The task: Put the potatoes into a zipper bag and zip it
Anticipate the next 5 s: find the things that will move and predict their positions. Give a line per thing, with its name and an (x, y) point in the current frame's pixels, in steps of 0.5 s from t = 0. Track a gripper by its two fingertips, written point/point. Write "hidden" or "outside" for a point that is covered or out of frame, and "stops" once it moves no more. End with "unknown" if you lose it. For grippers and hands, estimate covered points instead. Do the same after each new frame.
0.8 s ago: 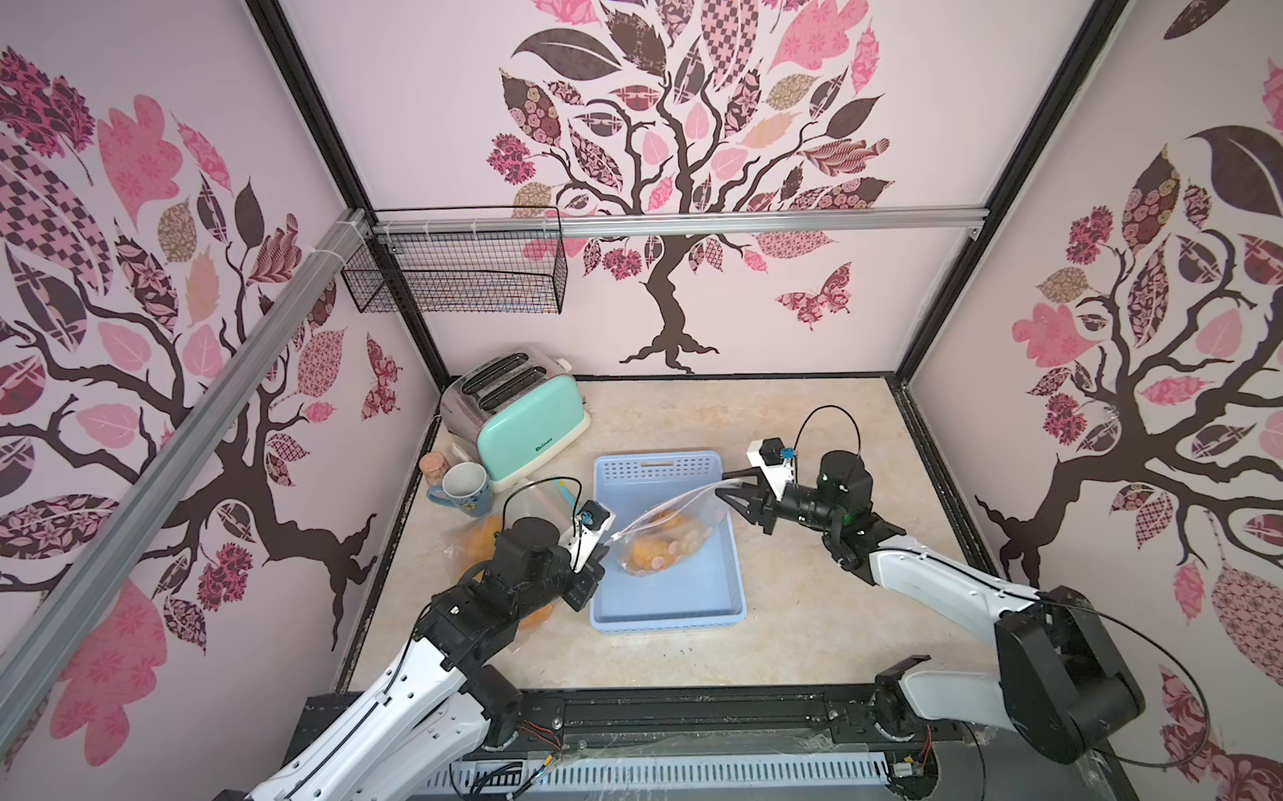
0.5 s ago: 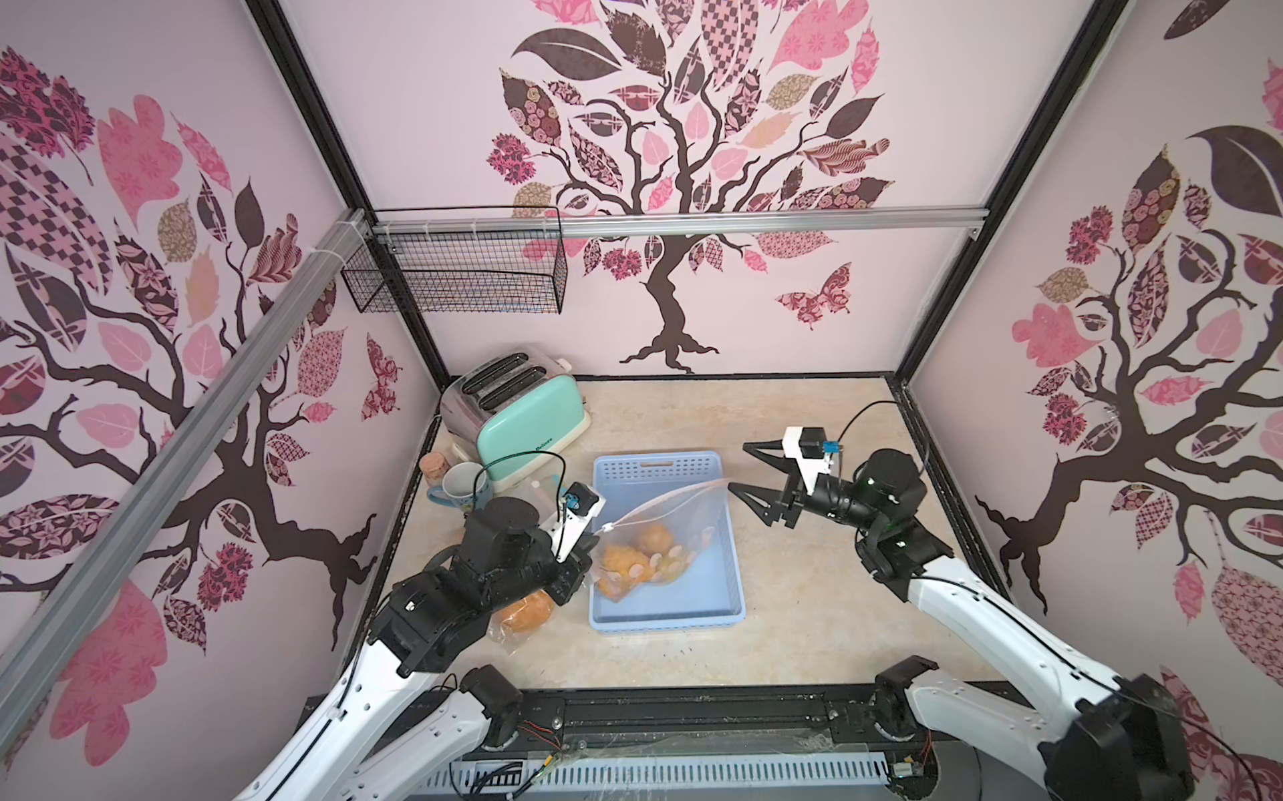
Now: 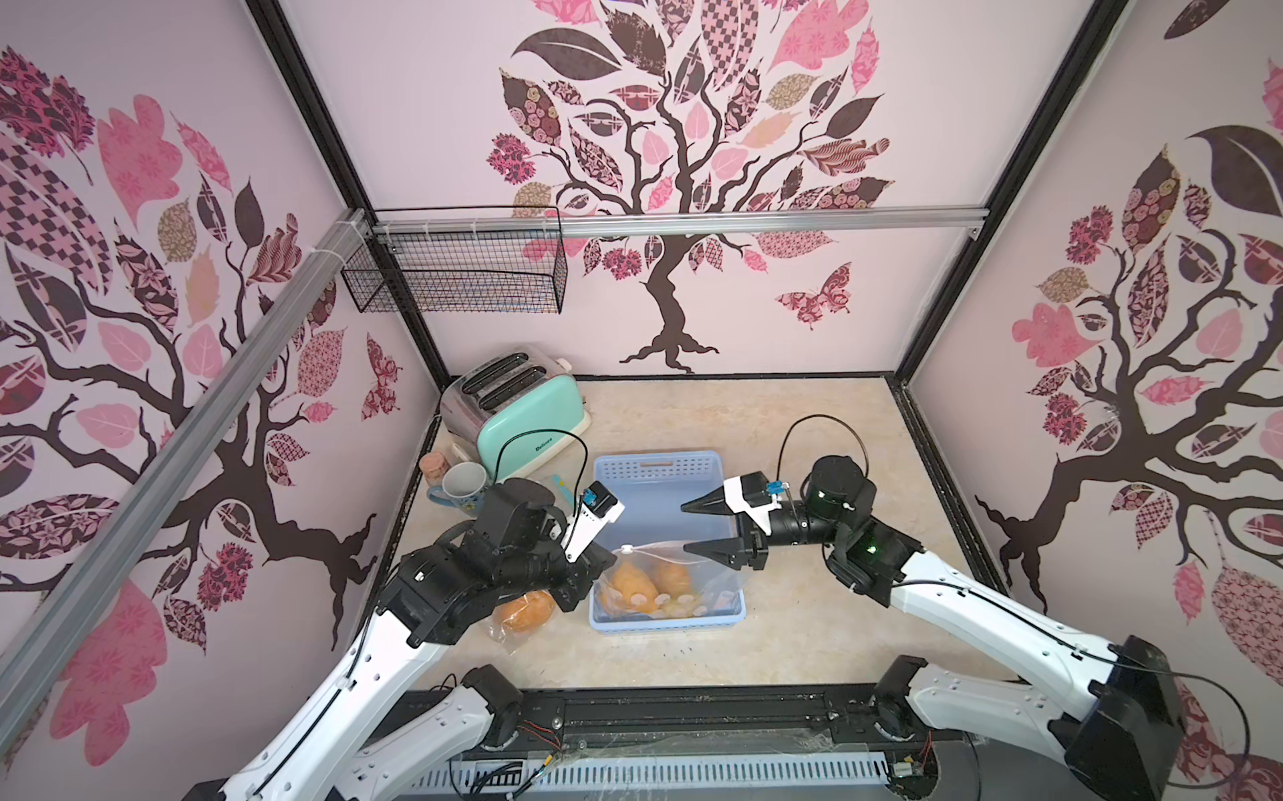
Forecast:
clear pink-zip bag of potatoes: (668, 581) (668, 583) (665, 583) (663, 581) (661, 578) (657, 576) (642, 580) (633, 582) (628, 579) (587, 563) (465, 522)
robot's left gripper: (613, 559)/(614, 560) (622, 560)/(623, 561) (626, 556)/(627, 557) (627, 556)/(628, 557) (627, 556)/(627, 557) (610, 529)/(611, 529) (594, 536)/(595, 536) (568, 540)/(568, 540) (558, 539)/(559, 540) (540, 530)/(541, 531) (389, 482)/(390, 482)
robot's right gripper: (687, 548)/(684, 510) (655, 549)/(654, 517) (640, 557)/(639, 534) (637, 559)/(635, 543) (635, 551)/(635, 546) (632, 529)/(632, 523) (663, 550)/(663, 544) (700, 569)/(700, 563) (719, 571)/(720, 566) (726, 586)/(736, 539) (718, 572)/(733, 527)

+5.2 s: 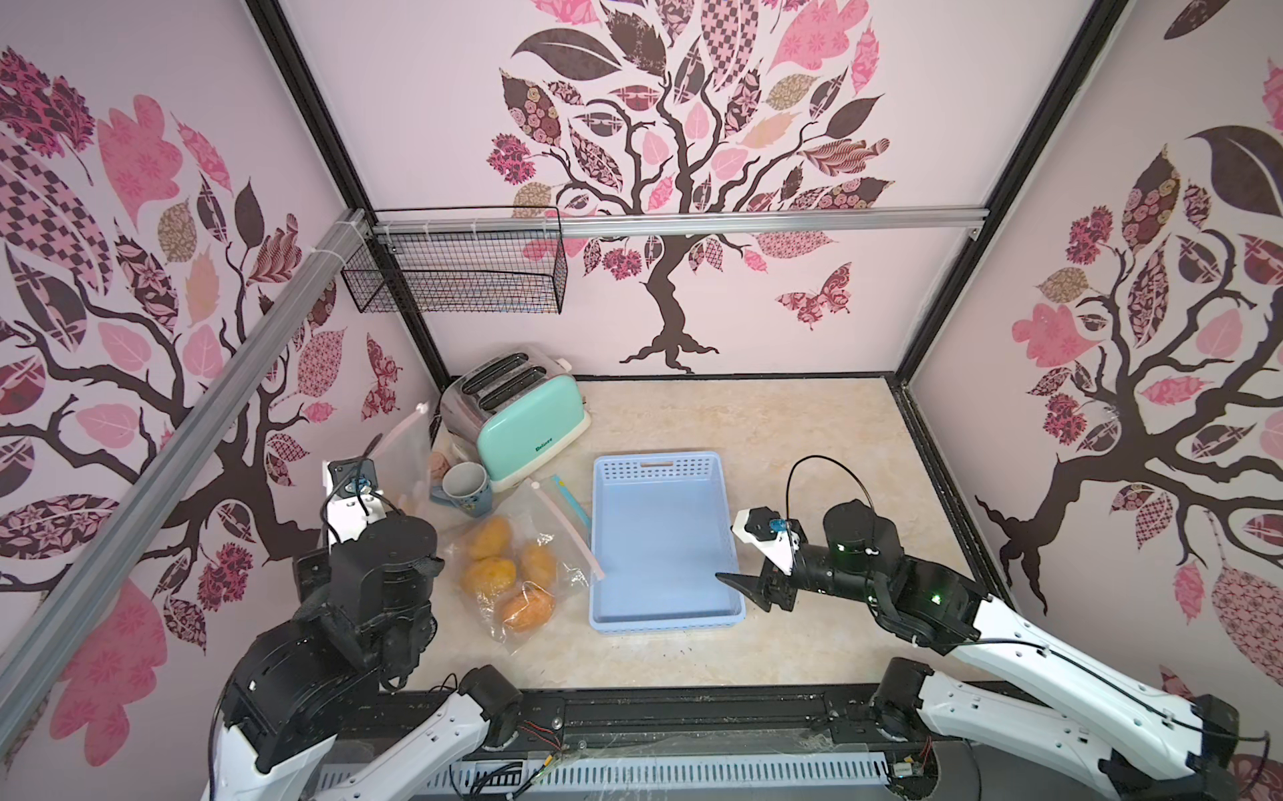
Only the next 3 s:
clear pink-zip bag of potatoes: (397, 501) (411, 533) (425, 565) (433, 583) stops
second clear bag of orange potatoes: (521, 565) (521, 565) (521, 565) (524, 562) (528, 555) (530, 547) (534, 539)
robot's left gripper: (335, 502)/(337, 501) (481, 539)/(481, 539) (476, 476)/(541, 478) (463, 520)/(518, 509) (473, 490)/(523, 483) (484, 482)/(533, 476) (484, 471)/(531, 465)
robot's right gripper: (717, 575)/(730, 530) (719, 582)/(731, 535) (717, 566)/(745, 516) (798, 510)/(851, 505) (832, 490)/(884, 498) (829, 474)/(880, 482) (829, 474)/(880, 482)

